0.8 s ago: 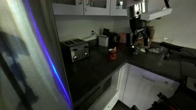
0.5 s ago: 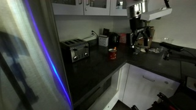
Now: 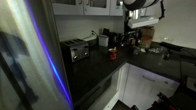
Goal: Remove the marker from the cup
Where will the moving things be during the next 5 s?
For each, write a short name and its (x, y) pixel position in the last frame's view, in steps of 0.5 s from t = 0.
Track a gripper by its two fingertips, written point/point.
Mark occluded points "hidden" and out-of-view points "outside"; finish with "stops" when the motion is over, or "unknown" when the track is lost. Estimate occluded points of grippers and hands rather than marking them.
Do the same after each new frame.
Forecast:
orange marker: (114, 52) (114, 52) (114, 52) (114, 52) (114, 52) (114, 52) (114, 52) (115, 47) (114, 44) (108, 52) (102, 63)
gripper: (135, 46)/(124, 49) (123, 45)/(114, 45) (118, 45)/(111, 43) (119, 49)/(113, 47) (117, 49)/(112, 47) (117, 50)/(113, 49) (116, 49)/(114, 48) (115, 44)/(114, 44) (116, 37)/(114, 37) (111, 48)/(110, 47) (106, 61)/(104, 60)

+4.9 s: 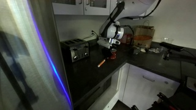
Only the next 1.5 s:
orange marker: (102, 63) (99, 67) stops
gripper: (106, 60)/(105, 59) (104, 63)/(101, 62) (109, 56)/(101, 54) (112, 53)/(103, 52)

